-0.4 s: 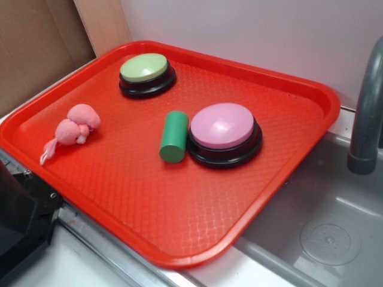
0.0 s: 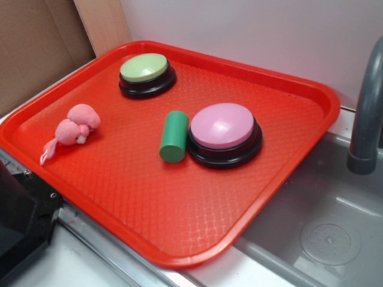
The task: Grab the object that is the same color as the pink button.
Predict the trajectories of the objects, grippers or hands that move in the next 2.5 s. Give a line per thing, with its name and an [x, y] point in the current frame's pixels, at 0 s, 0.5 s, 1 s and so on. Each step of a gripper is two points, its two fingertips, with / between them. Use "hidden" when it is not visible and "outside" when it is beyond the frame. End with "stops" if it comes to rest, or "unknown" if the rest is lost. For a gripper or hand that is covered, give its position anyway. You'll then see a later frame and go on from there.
pink plush toy: [73, 128] [73, 128] [73, 128] [73, 125] [71, 108] [69, 92]
black robot gripper: outside outside outside [67, 116]/[93, 129] [64, 104]/[92, 119] [62, 92]/[91, 109]

